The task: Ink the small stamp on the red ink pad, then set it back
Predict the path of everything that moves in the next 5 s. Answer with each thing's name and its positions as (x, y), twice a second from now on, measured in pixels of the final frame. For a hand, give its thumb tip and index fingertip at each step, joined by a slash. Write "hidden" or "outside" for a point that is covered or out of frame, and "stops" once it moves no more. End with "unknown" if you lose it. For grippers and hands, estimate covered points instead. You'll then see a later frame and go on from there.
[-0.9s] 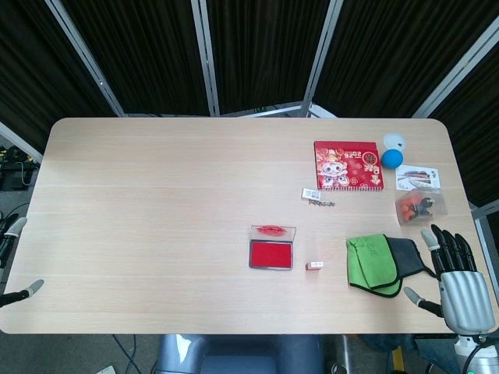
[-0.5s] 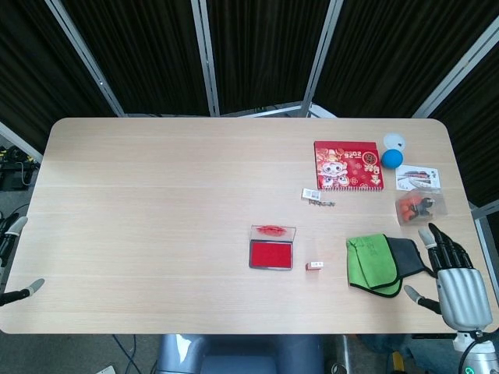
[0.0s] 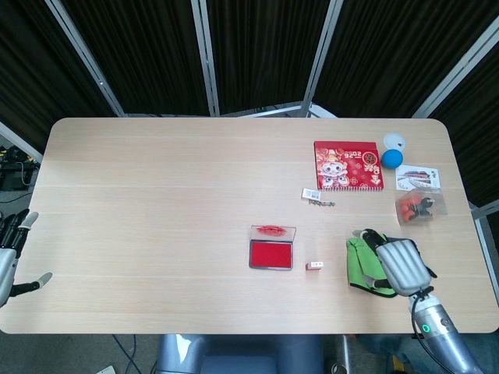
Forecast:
small white and red stamp: (314, 266) (314, 266) (314, 266) (314, 266) (311, 264) (298, 254) (279, 253) (274, 257) (277, 258) (278, 256) (290, 251)
right robot hand: (364, 277)/(354, 233) (329, 276)/(318, 244) (317, 273)/(305, 251) (317, 272)/(309, 257) (317, 268)/(311, 256) (302, 257)/(296, 246) (282, 257)/(277, 246) (277, 260)/(272, 250) (280, 261)/(274, 251) (281, 259)/(276, 249) (294, 255)/(290, 244)

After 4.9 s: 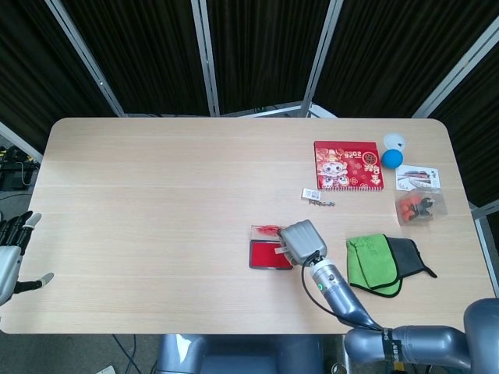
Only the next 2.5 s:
small white and red stamp: (283, 249) (318, 256) (321, 260) stops
right robot hand: (286, 254)/(282, 243) (324, 259)/(320, 248) (327, 264)/(321, 252) (329, 268)/(322, 253) (340, 266)/(332, 239) (356, 264)/(347, 223)

